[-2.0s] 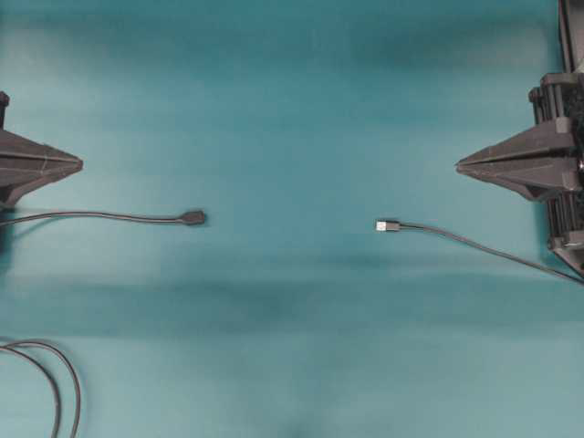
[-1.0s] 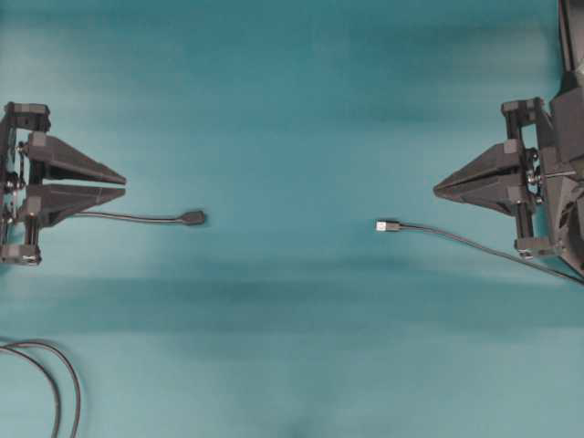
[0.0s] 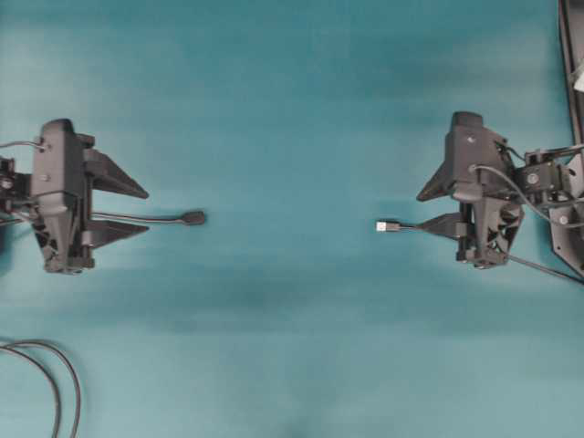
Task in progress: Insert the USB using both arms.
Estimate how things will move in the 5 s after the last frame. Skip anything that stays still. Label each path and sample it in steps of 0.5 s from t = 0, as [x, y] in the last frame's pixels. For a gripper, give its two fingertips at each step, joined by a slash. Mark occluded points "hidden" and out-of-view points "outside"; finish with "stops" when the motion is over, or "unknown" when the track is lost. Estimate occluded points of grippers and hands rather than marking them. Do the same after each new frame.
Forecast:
silver-tipped USB plug: [388, 225] [388, 225] [388, 225] [388, 224] [389, 223] [389, 220] hidden hidden hidden hidden [387, 212]
robot's left gripper: [140, 186]/[139, 233] [163, 190]/[162, 240] [184, 196]/[185, 243] [184, 193]/[186, 237] [185, 194]/[187, 237] [191, 195]/[193, 237] [191, 195]/[193, 238] [187, 206]/[188, 226] [186, 211]/[187, 223] [177, 218]/[177, 229] [189, 217]/[190, 224]
robot's right gripper: [413, 227]/[415, 191] [397, 235]/[400, 200] [389, 236]/[392, 202] [391, 235]/[395, 201] [385, 234]/[389, 200] [386, 229]/[388, 209] [385, 237]/[386, 219] [382, 237]/[384, 219] [382, 237]/[384, 219] [385, 240]/[385, 226] [382, 221]/[382, 206]

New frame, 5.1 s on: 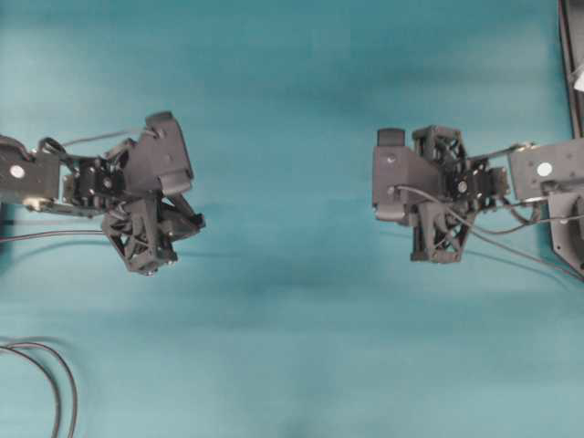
black USB socket connector: [193, 224] [174, 209] [153, 201] [182, 194] [212, 183] [241, 172] [259, 169] [265, 178] [266, 179] [266, 179] [264, 184]
silver-tipped USB plug: [387, 212] [385, 181] [381, 143] [388, 129] [368, 134] [349, 139] [327, 145] [305, 158] [294, 165] [290, 168] [287, 173]
robot's left gripper: [188, 216]/[189, 223] [168, 203]/[171, 209] [150, 190]/[151, 194] [183, 188]/[183, 189] [228, 170]/[228, 169] [255, 171]/[255, 169] [263, 169]/[264, 167] [268, 178]/[269, 176] stops
robot's right gripper: [383, 215]/[383, 200] [382, 191]/[381, 175] [377, 156]/[376, 139] [386, 142]/[384, 127] [365, 149]/[363, 138] [349, 149]/[347, 139] [330, 155]/[328, 146] [308, 167]/[305, 158] [298, 174]/[295, 164] [294, 178]/[291, 168] [291, 186]/[287, 176]

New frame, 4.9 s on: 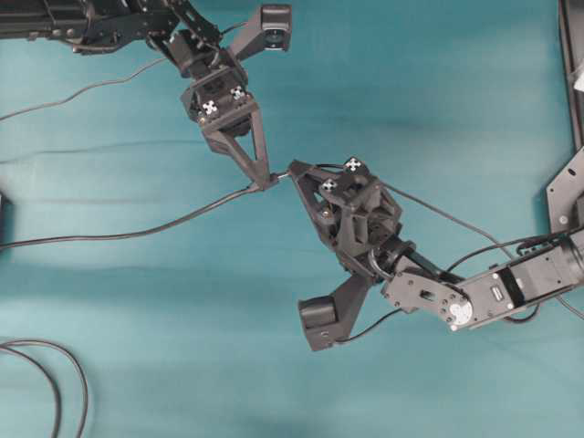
black USB socket connector: [265, 183] [265, 186] [266, 189] [269, 189] [271, 186] [274, 185] [277, 189] [273, 201] [270, 204] [274, 205] [275, 213]
silver-tipped USB plug: [287, 172] [287, 175] [288, 176] [288, 178] [287, 179] [288, 178] [291, 183] [289, 196] [286, 200] [289, 203] [291, 212]
robot's left gripper: [271, 182]/[271, 181] [268, 186]/[268, 185] [277, 186]/[277, 184] [280, 184]/[280, 183] [283, 182]/[283, 181] [284, 181]/[284, 179] [288, 182]/[288, 182] [281, 188]/[282, 191] [277, 202]/[277, 208] [280, 203]/[280, 209] [280, 208]/[281, 227]
robot's right gripper: [291, 184]/[288, 174] [287, 192]/[283, 183] [286, 194]/[281, 185] [283, 196]/[278, 186] [283, 196]/[278, 187] [286, 190]/[282, 180] [294, 215]/[290, 178] [334, 228]/[357, 169] [365, 188]/[401, 138] [369, 183]/[406, 136] [376, 180]/[412, 133]

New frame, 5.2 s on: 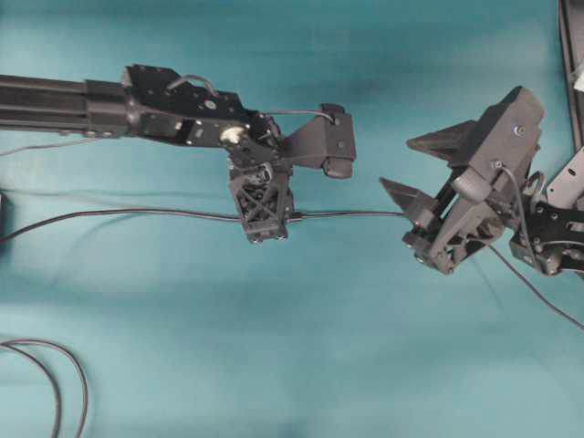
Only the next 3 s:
robot's left gripper: [283, 192]/[285, 239] [243, 178]/[250, 227] [184, 134]/[191, 188] [140, 149]/[138, 214] [132, 157]/[130, 218] [135, 160]/[134, 220] [131, 162]/[130, 221]
robot's right gripper: [377, 181]/[413, 134] [360, 212]/[386, 157] [401, 174]/[424, 122] [427, 202]/[434, 139] [438, 214]/[442, 153] [441, 215]/[445, 155] [444, 219]/[446, 159]

